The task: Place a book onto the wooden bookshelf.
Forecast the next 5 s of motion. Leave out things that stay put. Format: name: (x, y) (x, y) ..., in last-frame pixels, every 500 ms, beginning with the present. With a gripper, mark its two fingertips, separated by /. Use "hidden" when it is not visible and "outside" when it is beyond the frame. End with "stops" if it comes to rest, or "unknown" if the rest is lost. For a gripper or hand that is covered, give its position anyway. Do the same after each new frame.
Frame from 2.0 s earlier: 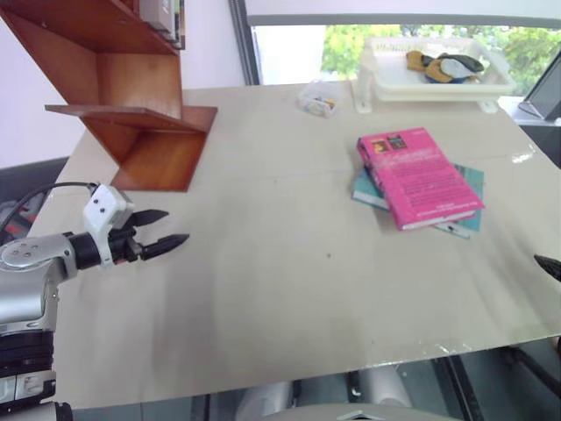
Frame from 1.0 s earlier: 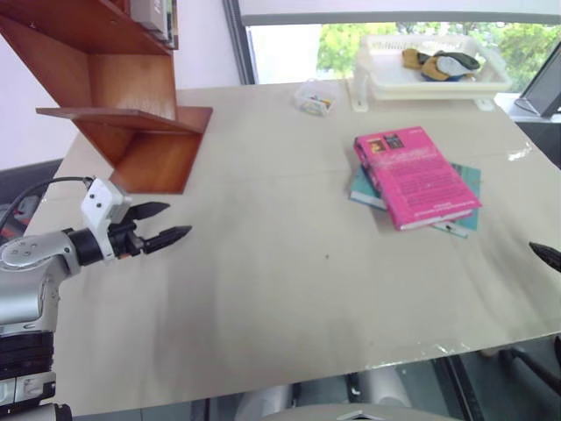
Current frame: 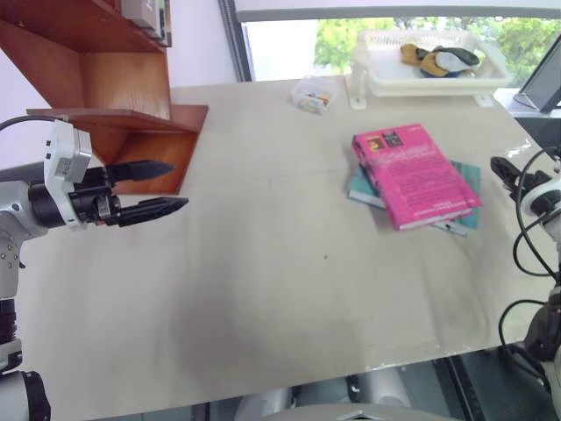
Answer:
pink book: (415, 176) (400, 175) (365, 180) (333, 195) (310, 234) (324, 235) (334, 233) (330, 234) (320, 236) (309, 237) (307, 238)
teal book: (416, 194) (402, 190) (369, 193) (340, 204) (320, 236) (334, 235) (344, 233) stops
left gripper: (174, 167)/(188, 200) (175, 176)/(189, 209) (172, 177)/(187, 210) (169, 178)/(183, 211) (164, 180)/(179, 213) (163, 191)/(174, 226) (165, 196)/(175, 231) (169, 205)/(177, 238) (188, 219)/(195, 247) (207, 233)/(213, 257) (243, 249)/(248, 245)
right gripper: (491, 164)/(494, 157) (437, 179)/(444, 175) (409, 192)/(419, 184) (384, 206)/(397, 193) (368, 230)/(377, 210) (382, 228)/(391, 208) (395, 227)/(410, 204) (394, 231)/(406, 203) (399, 226)/(414, 196) (404, 221)/(422, 188) (451, 239)/(463, 190)

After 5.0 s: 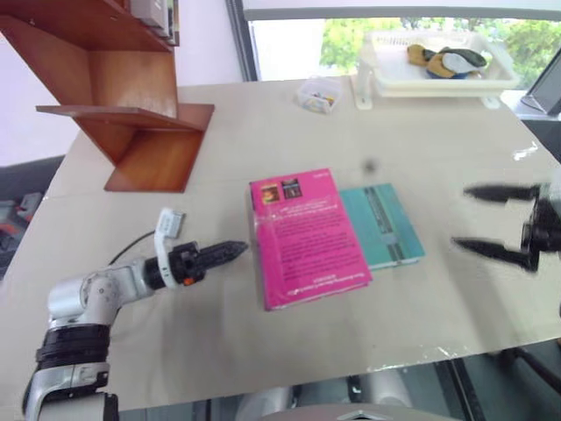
pink book: (307, 238) (307, 238) (307, 232) (296, 165) (282, 66) (226, 62) (175, 64) (121, 67) (95, 91) (100, 100) (104, 100)
left gripper: (243, 249)/(248, 245) (266, 252)/(275, 241) (266, 247)/(273, 240) (258, 187)/(264, 186) (238, 83)/(242, 98) (192, 60)/(193, 77) (151, 55)/(152, 75) (104, 59)/(106, 79) (86, 79)/(87, 102) (62, 83)/(71, 100) (31, 85)/(53, 85)
right gripper: (451, 239)/(463, 190) (461, 289)/(463, 236) (467, 288)/(470, 233) (477, 238)/(486, 192) (510, 170)/(516, 136) (515, 162)/(513, 128) (514, 156)/(508, 122) (514, 154)/(507, 121) (512, 154)/(505, 120) (515, 155)/(508, 121) (521, 157)/(514, 123)

